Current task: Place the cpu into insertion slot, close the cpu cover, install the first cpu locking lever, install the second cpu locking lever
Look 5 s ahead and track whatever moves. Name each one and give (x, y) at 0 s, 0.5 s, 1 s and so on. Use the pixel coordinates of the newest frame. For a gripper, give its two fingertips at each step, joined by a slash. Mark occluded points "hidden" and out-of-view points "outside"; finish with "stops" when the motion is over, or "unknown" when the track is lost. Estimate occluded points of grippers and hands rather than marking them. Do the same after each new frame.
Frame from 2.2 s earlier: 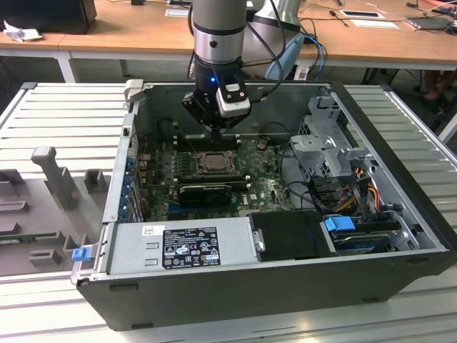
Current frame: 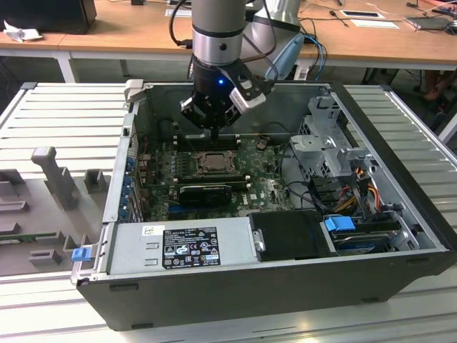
gripper: (214, 142)/(214, 142) (213, 142)/(213, 142) (210, 142)/(209, 142) (207, 142)/(206, 142) (204, 142)/(204, 143) (201, 143)/(200, 143) (196, 143)/(196, 143) (195, 143)/(195, 143) (192, 143)/(191, 143) (191, 143)/(190, 143) (184, 144)/(184, 144)

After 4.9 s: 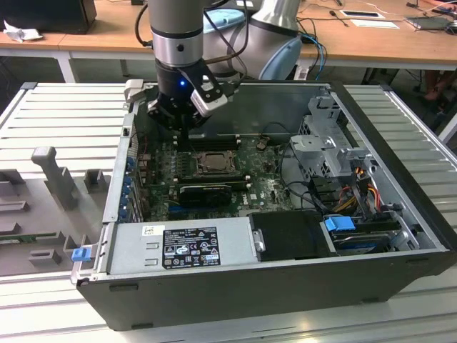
gripper: (185, 144)/(185, 144) (180, 144)/(180, 144) (179, 144)/(179, 144) (178, 143)/(178, 143) (178, 141)/(177, 141) (177, 139)/(177, 139) (178, 137)/(177, 137) (181, 137)/(180, 137) (181, 137)/(181, 137) stops

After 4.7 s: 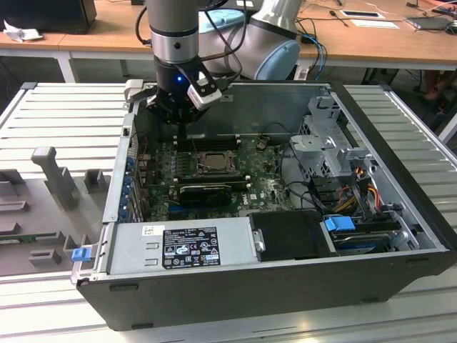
metal CPU locking lever: (192, 139) (193, 139) (194, 139) (197, 139) (201, 141) (205, 143) (210, 145) stops
gripper: (183, 137)/(183, 137) (185, 137)/(185, 137) (188, 137)/(188, 137) (194, 137)/(194, 137) (202, 138)/(202, 138) (208, 137)/(208, 137) (209, 139)/(209, 139) (209, 142)/(209, 142) (210, 143)/(210, 143) (211, 142)/(211, 142) (214, 143)/(214, 143)

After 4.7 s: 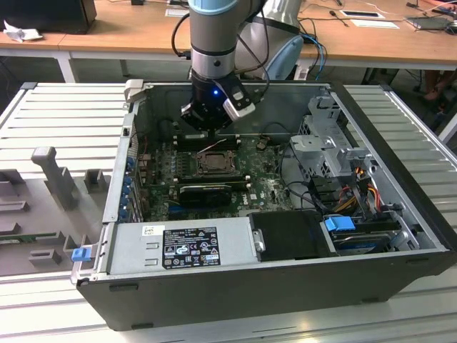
gripper: (211, 142)/(211, 142) (215, 143)/(215, 143) (217, 144)/(217, 144) (219, 145)/(218, 145) (220, 146)/(219, 146) (221, 147)/(220, 147) stops

